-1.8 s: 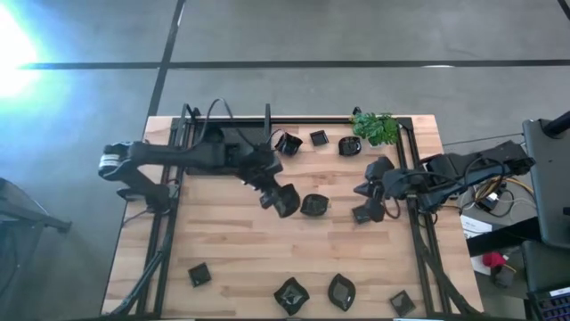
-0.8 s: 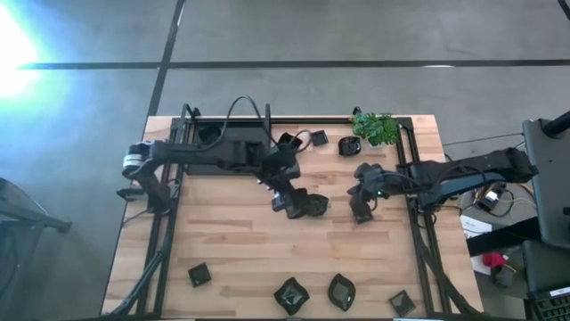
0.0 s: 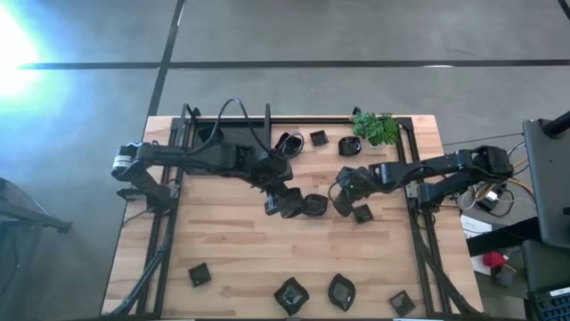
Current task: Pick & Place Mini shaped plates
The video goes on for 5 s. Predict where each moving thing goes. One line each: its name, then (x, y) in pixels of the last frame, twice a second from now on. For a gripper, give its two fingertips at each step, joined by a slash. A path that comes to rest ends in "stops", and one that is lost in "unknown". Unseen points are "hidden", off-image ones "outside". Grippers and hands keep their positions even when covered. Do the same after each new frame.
black leaf-shaped mini plate: (293, 202) (302, 203) (310, 204) stops
robot's left gripper: (288, 191)/(288, 191) (306, 196)/(306, 196) (310, 195)/(310, 195) (311, 194)/(311, 194) (310, 189)/(311, 193) (310, 192)/(310, 195) (305, 211)/(305, 215) (301, 212)/(301, 216) (305, 203)/(305, 207) (301, 210)/(301, 214) (302, 213)/(302, 217)
robot's right gripper: (338, 196)/(338, 196) (341, 190)/(341, 190) (345, 186)/(345, 186) stops

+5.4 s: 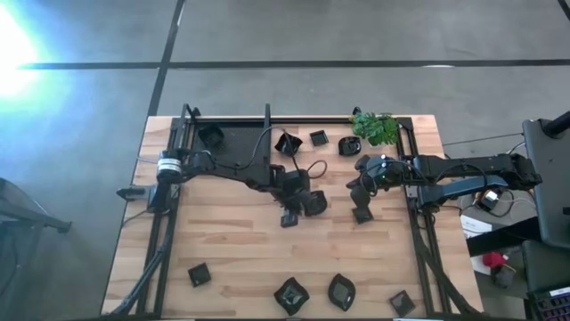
black leaf-shaped mini plate: (314, 202) (314, 202) (306, 202) (297, 202) stops
black leaf-shaped mini plate: (314, 204) (314, 203) (306, 203) (297, 203) stops
robot's left gripper: (302, 211)/(302, 215) (313, 201)/(314, 205) (308, 201)/(309, 204) (297, 203)/(297, 207) (285, 203)/(286, 207) (280, 196)/(283, 198) (285, 196)/(289, 197) stops
robot's right gripper: (346, 186)/(346, 186) (346, 186)/(346, 186) (346, 186)/(346, 186) (346, 186)/(346, 186) (346, 186)/(346, 186) (347, 185)/(347, 185) (353, 180)/(353, 180) (362, 176)/(362, 176) stops

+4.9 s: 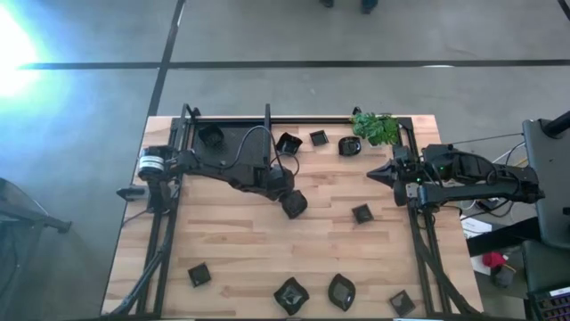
black leaf-shaped mini plate: (294, 203) (295, 203) (293, 203) (288, 202) (283, 202) (250, 180) (244, 157) (244, 136) stops
black leaf-shaped mini plate: (294, 205) (295, 205) (293, 205) (288, 204) (283, 203) (250, 182) (244, 159) (244, 138) stops
robot's left gripper: (286, 193)/(289, 195) (287, 197)/(290, 199) (287, 199)/(290, 200) (289, 201)/(289, 201) (278, 197)/(278, 197) (237, 175)/(237, 175) (224, 143)/(224, 143) (236, 133)/(236, 133) (241, 132)/(241, 132) (239, 131)/(240, 132) (236, 124)/(239, 125)

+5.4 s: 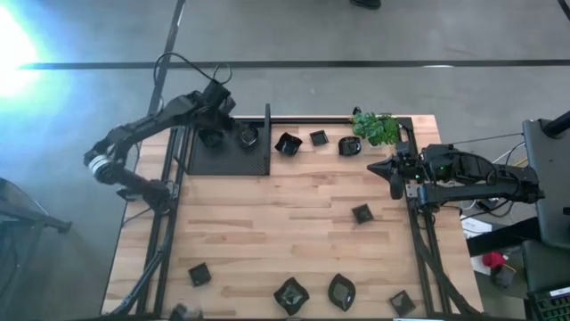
black square mini plate: (362, 214) (362, 214) (362, 214) (362, 214) (362, 214) (362, 214) (362, 214) (362, 214) (357, 216) (334, 205) (307, 192)
robot's left gripper: (233, 125)/(236, 127) (238, 160)/(240, 163) (240, 213)/(243, 217) (239, 225)/(241, 229) (239, 223)/(240, 227) (239, 223)/(241, 227) (239, 223)/(241, 227) (239, 223)/(240, 227) (239, 223)/(240, 228) (243, 219)/(244, 224) (265, 203)/(267, 207)
robot's right gripper: (366, 168)/(366, 168) (369, 173)/(369, 173) (371, 181)/(371, 181) (376, 197)/(376, 197) (375, 206)/(375, 206) (368, 210)/(370, 209) (368, 209)/(372, 207) (363, 212)/(366, 211) (360, 215)/(360, 215) (338, 200)/(338, 200) (310, 184)/(310, 184)

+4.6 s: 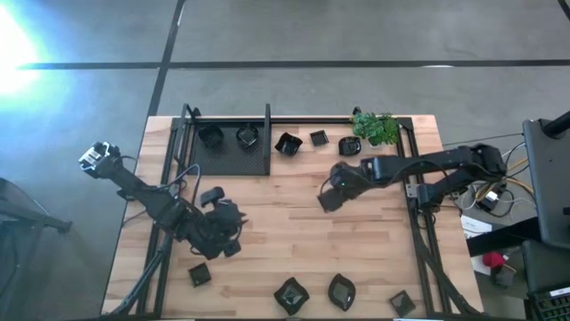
black square mini plate: (329, 202) (301, 190) (296, 186) (296, 187) (294, 187) (291, 187) (285, 184) (277, 179) (263, 174) (240, 169) (223, 164)
robot's left gripper: (246, 215)/(248, 220) (269, 199)/(271, 204) (276, 187)/(278, 191) (284, 182)/(287, 186) (285, 179)/(287, 183) (285, 177)/(286, 180) (286, 181)/(286, 181) (283, 179)/(283, 179) (246, 162)/(246, 162) (212, 157)/(212, 157) (218, 167)/(218, 167)
robot's right gripper: (332, 196)/(332, 196) (305, 183)/(305, 183) (299, 179)/(299, 179) (298, 181)/(298, 180) (297, 181)/(297, 181) (296, 181)/(296, 181) (296, 184)/(297, 183) (301, 180)/(303, 174) (319, 173)/(320, 169) stops

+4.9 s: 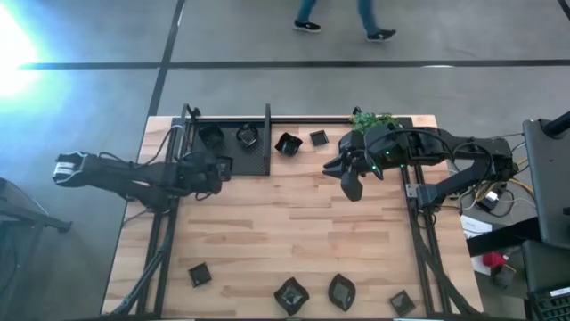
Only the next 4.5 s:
robot's left gripper: (217, 165)/(217, 165) (222, 166)/(222, 166) (222, 162)/(222, 162) (222, 164)/(222, 164) (224, 165)/(224, 165) (226, 167)/(226, 167) (224, 167)/(227, 167) (226, 167)/(229, 166) (228, 175)/(230, 176) (223, 208)/(224, 210)

